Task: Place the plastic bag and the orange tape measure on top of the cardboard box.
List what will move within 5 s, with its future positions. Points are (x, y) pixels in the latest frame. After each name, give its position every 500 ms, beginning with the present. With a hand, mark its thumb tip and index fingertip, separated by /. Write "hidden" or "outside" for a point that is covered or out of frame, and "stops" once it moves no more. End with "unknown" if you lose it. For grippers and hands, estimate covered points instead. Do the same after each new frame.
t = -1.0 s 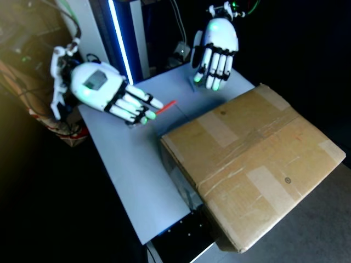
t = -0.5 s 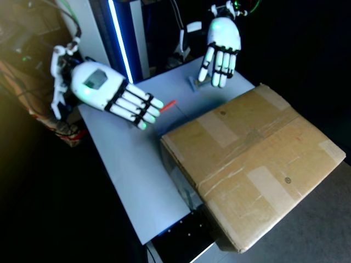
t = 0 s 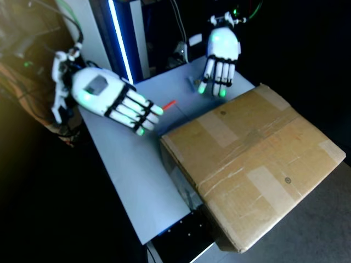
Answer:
orange tape measure: (139, 117) (139, 117) (139, 117) (138, 117) (137, 116) (135, 113) (136, 105) (139, 87) (178, 99) (216, 111) (245, 123)
small plastic bag: (204, 82) (204, 82) (204, 82) (205, 82) (209, 80) (218, 68) (232, 50) (251, 35) (272, 60) (293, 85) (303, 107)
left robot hand: (133, 92)/(162, 112) (137, 99)/(159, 116) (141, 106)/(156, 120) (143, 110)/(152, 123) (142, 109)/(150, 122) (140, 107)/(151, 119) (143, 97)/(157, 107) (149, 76)/(172, 84) (188, 90)/(218, 102) (226, 104)/(264, 120) (255, 117)/(295, 133)
right robot hand: (190, 42)/(201, 92) (192, 55)/(202, 93) (195, 67)/(204, 93) (197, 75)/(206, 94) (201, 73)/(211, 91) (209, 61)/(221, 76) (220, 42)/(238, 55) (237, 25)/(256, 38) (257, 49)/(271, 64) (276, 73)/(287, 90) (288, 94)/(297, 112)

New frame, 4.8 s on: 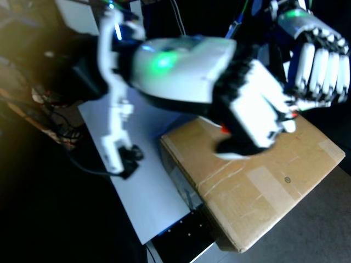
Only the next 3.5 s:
orange tape measure: (239, 118) (254, 130) (253, 131) (261, 125) (251, 127) stops
small plastic bag: (305, 100) (299, 117) (293, 124) (291, 128) stops
left robot hand: (250, 112)/(291, 130) (263, 123)/(301, 137) (262, 125)/(297, 145) (258, 119)/(308, 138) (253, 112)/(303, 134) (243, 99)/(312, 123) outside outside
right robot hand: (288, 88)/(296, 105) (287, 103)/(297, 121) (282, 107)/(293, 129) (279, 107)/(304, 152) (287, 99)/(318, 141) (292, 92)/(331, 125) outside outside

